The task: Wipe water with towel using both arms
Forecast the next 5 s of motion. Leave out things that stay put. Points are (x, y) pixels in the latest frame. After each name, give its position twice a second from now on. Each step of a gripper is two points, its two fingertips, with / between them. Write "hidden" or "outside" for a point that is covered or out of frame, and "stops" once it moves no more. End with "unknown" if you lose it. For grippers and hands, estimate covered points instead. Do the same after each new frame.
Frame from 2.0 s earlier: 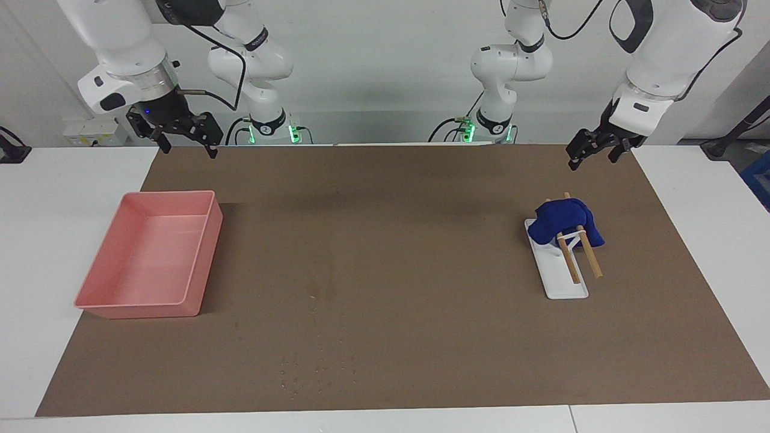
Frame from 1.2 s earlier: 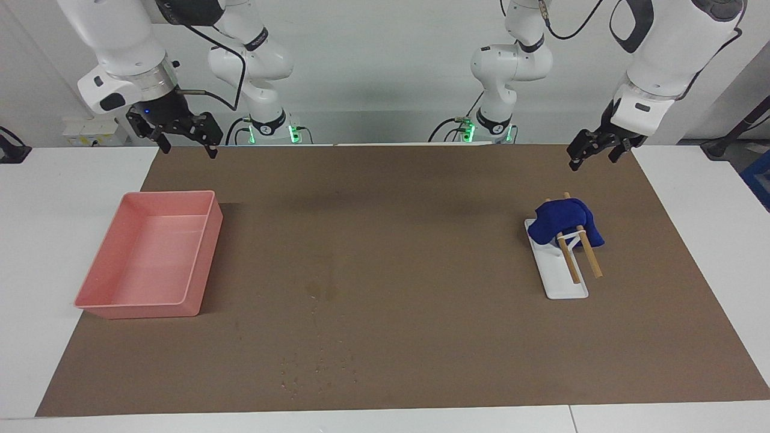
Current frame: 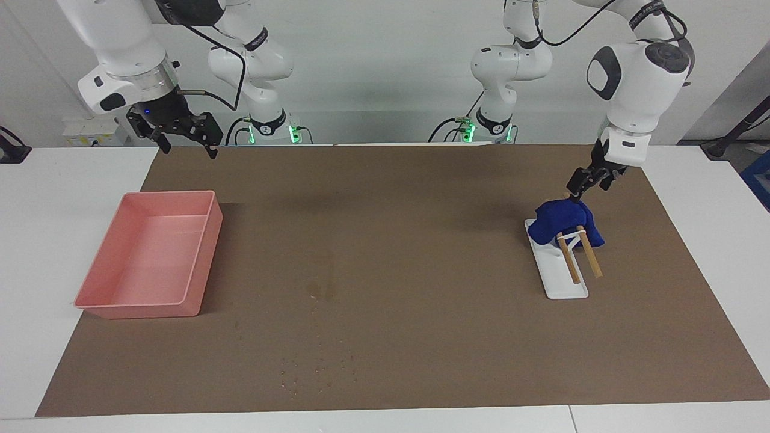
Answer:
blue towel: (565, 221) (565, 221) (565, 221) (564, 221) (566, 218) (576, 215) (548, 211) (477, 201) (425, 190) (390, 173) (382, 161)
robot's left gripper: (576, 200)/(604, 188) (566, 208)/(595, 198) (559, 210)/(587, 201) (567, 209)/(577, 206) (576, 207)/(581, 205) (586, 201)/(590, 199) (551, 196)/(554, 193) (477, 184)/(480, 181) (425, 170)/(426, 167) (388, 153)/(387, 151) (384, 134)/(382, 132)
robot's right gripper: (169, 150)/(212, 155) (169, 150)/(212, 155) (169, 150)/(212, 155) (169, 150)/(212, 155) (170, 149)/(213, 154) (171, 149)/(213, 154) (189, 152)/(232, 154) (241, 152)/(280, 155) (290, 162)/(320, 166) (329, 179)/(356, 190) (347, 166)/(369, 183)

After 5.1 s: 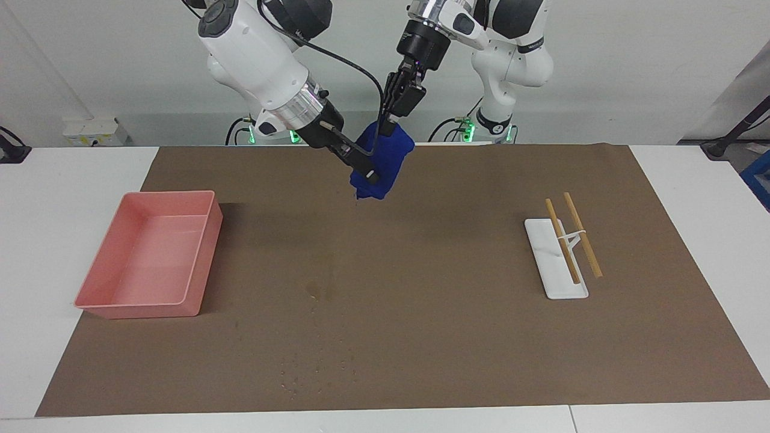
blue towel: (381, 160) (386, 162) (389, 164) (387, 166) (373, 173) (355, 200) (314, 286) (312, 308) (320, 306) (319, 295) (321, 272)
robot's left gripper: (384, 134)/(382, 132) (388, 139)/(386, 137) (389, 140)/(387, 138) (389, 140)/(387, 137) (402, 145)/(391, 136) (476, 173)/(474, 152) (550, 177)/(562, 156) (587, 166)/(614, 151) (596, 174)/(629, 163) (588, 176)/(627, 167) (582, 173)/(622, 165)
robot's right gripper: (351, 164)/(373, 181) (363, 157)/(380, 176) (382, 160)/(393, 175) (386, 168)/(389, 173) (376, 176)/(379, 180) (349, 213)/(352, 217) (311, 292)/(314, 296) (314, 316)/(317, 320) (317, 306)/(320, 309) (317, 294)/(321, 297) (321, 274)/(325, 278)

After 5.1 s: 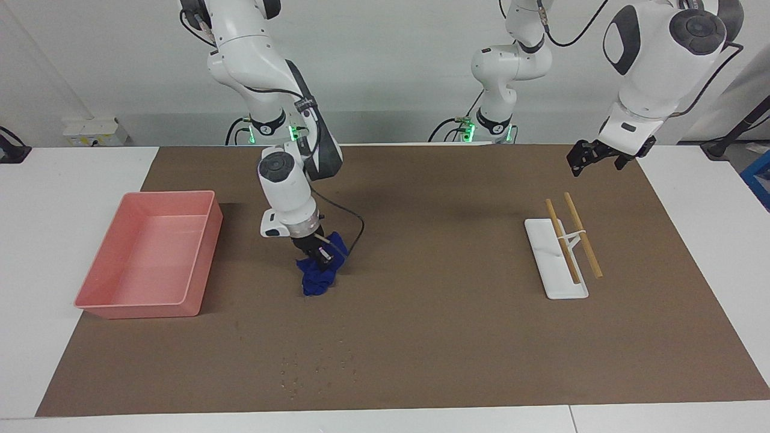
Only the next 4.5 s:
blue towel: (321, 265) (316, 240) (302, 216) (239, 194) (192, 203) (167, 226) (179, 231) stops
robot's left gripper: (578, 173)/(618, 166) (570, 171)/(609, 166) (572, 172)/(611, 167) (567, 171)/(606, 168) (568, 174)/(607, 169) (560, 174)/(599, 170) (558, 176)/(596, 172) (546, 179)/(586, 177) (555, 180)/(595, 176) (555, 180)/(594, 176)
robot's right gripper: (319, 268)/(323, 271) (312, 239)/(316, 243) (304, 208)/(308, 211) (226, 196)/(231, 199) (155, 216)/(161, 218) (166, 229)/(174, 231) (144, 213)/(174, 220) (161, 182)/(200, 186) (169, 157)/(212, 164) (169, 156)/(211, 163)

